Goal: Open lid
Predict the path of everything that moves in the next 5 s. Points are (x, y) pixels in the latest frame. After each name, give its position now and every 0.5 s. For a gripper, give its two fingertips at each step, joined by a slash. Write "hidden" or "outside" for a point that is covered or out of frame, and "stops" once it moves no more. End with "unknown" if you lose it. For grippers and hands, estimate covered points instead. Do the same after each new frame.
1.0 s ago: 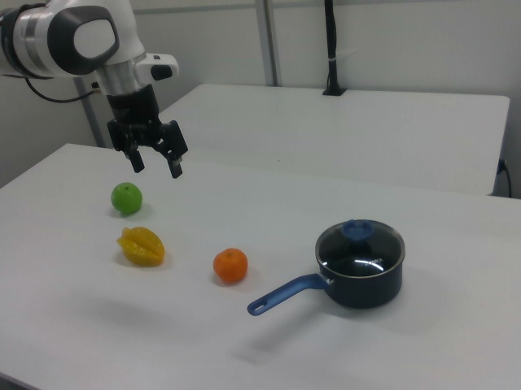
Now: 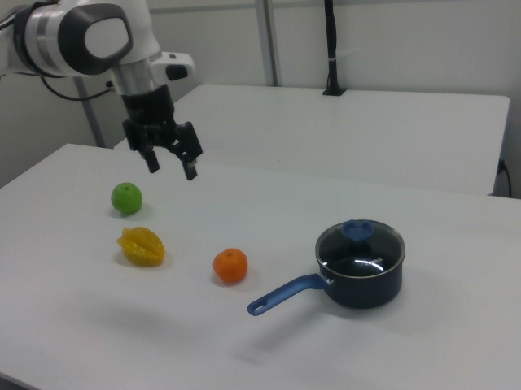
glass lid with blue knob: (360, 248) (360, 248) (360, 248) (360, 248) (360, 248) (360, 248) (359, 248) (348, 239) (321, 217) (294, 196) (265, 207)
gripper: (193, 177)/(159, 171) (267, 176)/(234, 164) (338, 207)/(304, 191) (370, 230)/(332, 215) (378, 237)/(341, 223) (378, 237)/(344, 222) (374, 237)/(348, 226) (374, 236)/(349, 225) (362, 213)/(336, 203) (307, 185)/(285, 175) (245, 198)/(226, 190)

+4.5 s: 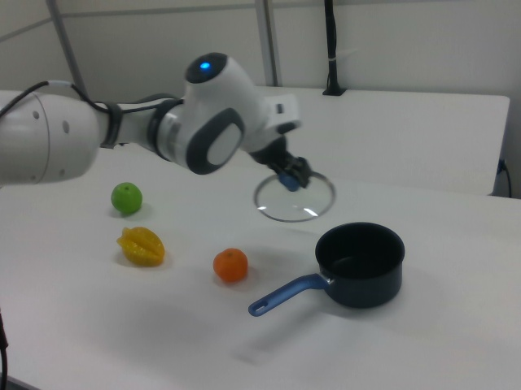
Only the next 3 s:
glass lid with blue knob: (295, 196) (265, 207) (236, 219) (211, 228) stops
gripper: (308, 185)/(286, 175) (246, 197)/(227, 189) (220, 214)/(202, 207) (222, 217)/(202, 210) (223, 209)/(197, 200) (205, 191)/(178, 185) (174, 183)/(140, 179)

